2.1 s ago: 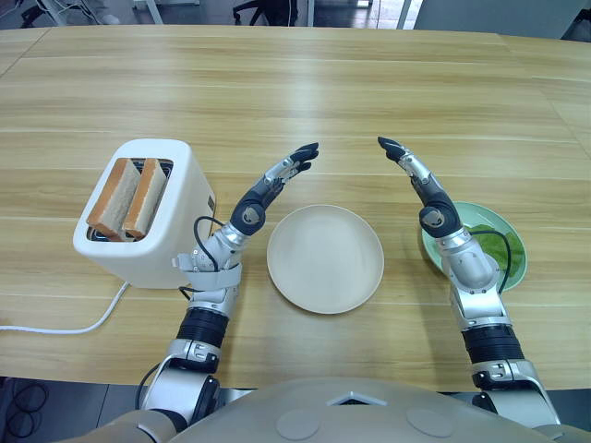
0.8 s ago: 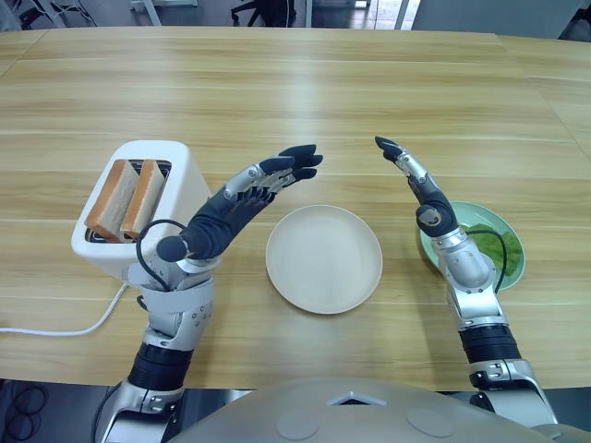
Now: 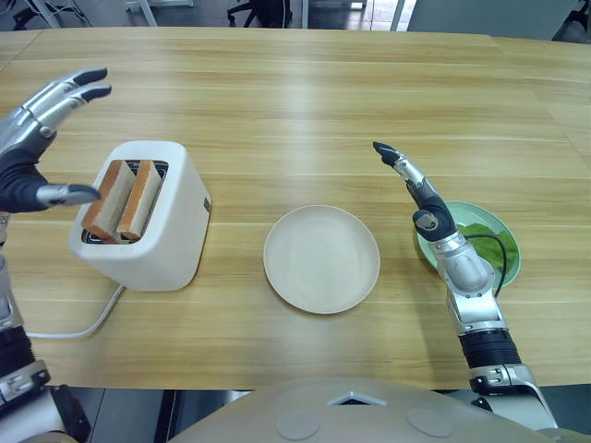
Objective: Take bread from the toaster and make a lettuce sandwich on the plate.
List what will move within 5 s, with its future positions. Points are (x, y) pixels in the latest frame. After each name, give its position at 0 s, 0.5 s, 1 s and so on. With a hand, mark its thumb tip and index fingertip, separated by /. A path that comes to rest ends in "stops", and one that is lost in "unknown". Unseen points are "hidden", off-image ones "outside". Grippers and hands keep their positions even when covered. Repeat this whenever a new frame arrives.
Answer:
bread slice: (116, 203) (116, 203) (116, 203) (113, 205) (113, 205) (113, 205) (115, 204) (117, 202) (117, 197) (115, 187) (109, 177)
bread slice: (146, 200) (146, 200) (146, 200) (138, 202) (142, 203) (142, 203) (145, 202) (147, 201) (151, 198) (156, 196) (157, 196)
left robot hand: (100, 195)/(112, 89) (113, 197)/(90, 138) (121, 214)/(104, 159) (117, 204)/(112, 176) (116, 209)/(107, 145) (118, 226)/(107, 173) (114, 220)/(105, 181) (111, 214)/(103, 189) (107, 203)/(101, 186) (102, 187)/(96, 170) (90, 170)/(83, 155)
right robot hand: (422, 222)/(373, 143) (423, 223)/(375, 146) (425, 224)/(378, 149) (427, 224)/(380, 147) (428, 226)/(380, 150) stops

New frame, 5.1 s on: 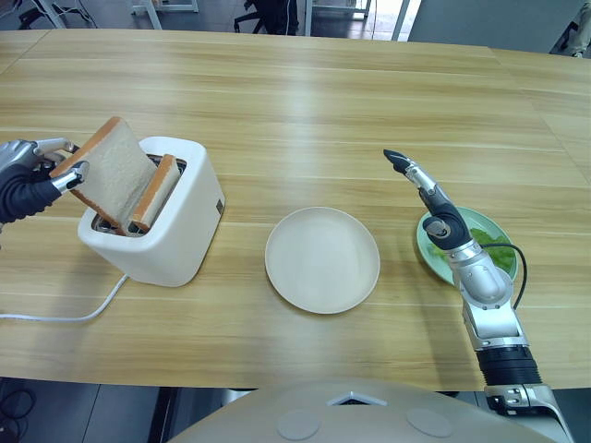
bread slice: (107, 174) (92, 153) (162, 152) (232, 151) (307, 182) (326, 233) (328, 247) (330, 239) (330, 233) (327, 238) (325, 241)
green lettuce leaf: (478, 248) (478, 248) (478, 248) (478, 248) (478, 248) (478, 248) (482, 242) (485, 243) (486, 244) (488, 244) (493, 241)
mint green plate: (469, 246) (469, 246) (469, 246) (469, 246) (469, 246) (472, 246) (483, 241) (487, 241) (488, 242) (488, 242) (493, 238)
left robot hand: (87, 166)/(80, 151) (59, 140)/(58, 126) (129, 132)/(131, 117) (198, 124)/(204, 109) (286, 152)/(292, 141) (318, 206)/(322, 200) (319, 222)/(325, 213) (316, 212)/(323, 204) (313, 201)/(322, 190) (310, 194)/(325, 175) (308, 190)/(326, 166)
right robot hand: (430, 226)/(384, 150) (431, 225)/(385, 150) (451, 212)/(427, 145) (470, 199)/(468, 140) (476, 199)/(501, 154) (460, 241)/(488, 202) (471, 254)/(483, 228) (478, 253)/(483, 232) (479, 253)/(487, 231) (475, 257)/(496, 227) (477, 257)/(500, 228)

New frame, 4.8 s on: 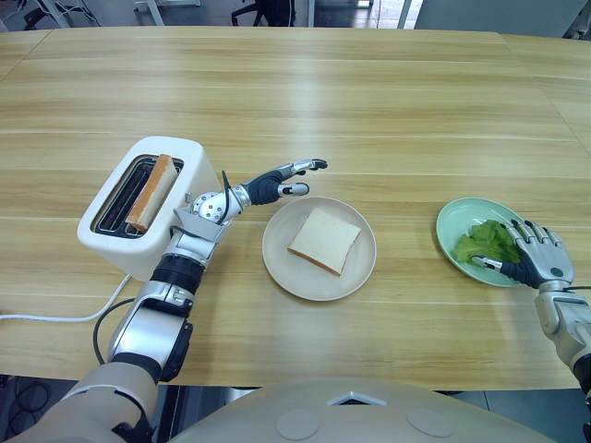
bread slice: (157, 196) (157, 196) (157, 196) (157, 196) (157, 196) (157, 196) (157, 196) (157, 196) (154, 192) (153, 190) (137, 175)
green lettuce leaf: (489, 244) (499, 237) (494, 229) (482, 203) (410, 206) (339, 209) (319, 232) (311, 238) (307, 244) stops
mint green plate: (488, 242) (502, 233) stops
left robot hand: (308, 189)/(326, 165) (308, 191)/(325, 168) (304, 188)/(324, 163) (273, 191)/(306, 137) (207, 197)/(219, 145) (141, 203)/(132, 153) (156, 218)/(144, 169) (163, 222)/(150, 174) (156, 209)/(144, 185) (151, 206)/(142, 182) (128, 174)/(123, 152)
right robot hand: (472, 259)/(501, 224) (486, 253)/(499, 233) (487, 246)/(493, 226) (484, 218)/(498, 194) (414, 220)/(421, 197) (344, 221)/(344, 200) (329, 258)/(324, 235) (320, 266)/(315, 242) (305, 288)/(299, 233) (309, 292)/(300, 226) (312, 289)/(303, 221)

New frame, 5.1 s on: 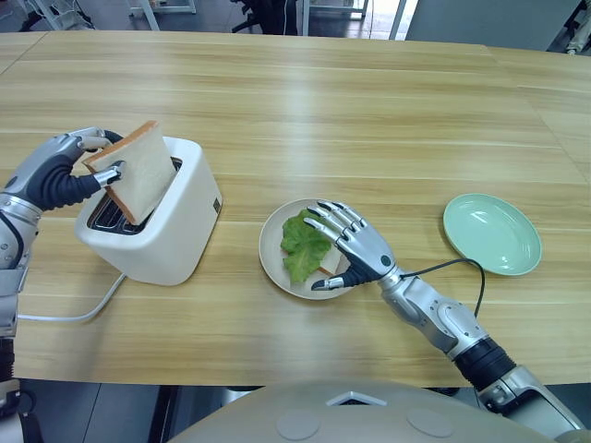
bread slice: (133, 172) (125, 159) (180, 169) (235, 178) (291, 188) (316, 211) (320, 232) (323, 236) stops
green lettuce leaf: (307, 244) (307, 244) (307, 244) (307, 244) (307, 244) (307, 244) (308, 253) stops
left robot hand: (123, 166)/(118, 144) (111, 147)/(100, 132) (166, 153)/(159, 137) (222, 159)/(219, 142) (277, 165)/(278, 148) (312, 186)/(312, 173) (318, 206)/(317, 197) (322, 213)/(318, 202) (323, 216)/(321, 203) (328, 186)/(324, 170) (324, 141)/(325, 121)
right robot hand: (312, 288)/(304, 220) (322, 275)/(319, 210) (343, 260)/(348, 197) (364, 245)/(377, 183) (385, 230)/(406, 169) (367, 260)/(379, 195) (332, 297)/(332, 228) (321, 306)/(318, 245) (322, 303)/(317, 246) (323, 303)/(319, 246) (326, 294)/(324, 254)

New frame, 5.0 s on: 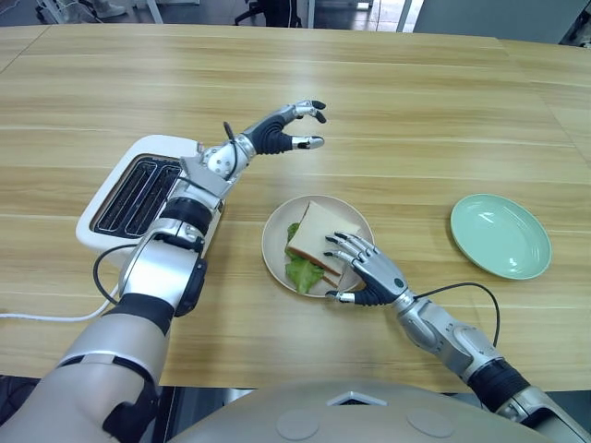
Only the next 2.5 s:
bread slice: (324, 248) (324, 248) (324, 248) (322, 237) (319, 217) (317, 202)
bread slice: (322, 237) (322, 237) (322, 237) (320, 225) (317, 205) (315, 188)
green lettuce leaf: (308, 253) (308, 253) (308, 253) (307, 240) (305, 219) (303, 202)
beige plate: (318, 246) (318, 246) (318, 246) (316, 233) (313, 213) (310, 197)
left robot hand: (324, 141)/(325, 121) (302, 233)/(305, 223) (280, 326)/(286, 325) (277, 335)/(283, 335) (286, 289)/(292, 283) (294, 253)/(299, 242)
right robot hand: (326, 294)/(324, 254) (346, 310)/(341, 283) (366, 325)/(358, 312) (366, 310)/(358, 302) (353, 275)/(348, 267) (343, 247)/(339, 238)

